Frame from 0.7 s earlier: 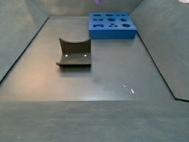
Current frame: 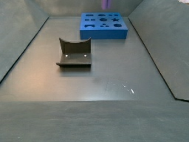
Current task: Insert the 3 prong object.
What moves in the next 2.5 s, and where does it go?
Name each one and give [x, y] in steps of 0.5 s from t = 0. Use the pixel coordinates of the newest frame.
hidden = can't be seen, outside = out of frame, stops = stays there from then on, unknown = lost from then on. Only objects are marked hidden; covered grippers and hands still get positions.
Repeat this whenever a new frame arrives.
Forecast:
purple three-prong peg: [106, 4] [107, 7] [107, 9] [107, 12] [107, 13] [105, 13]

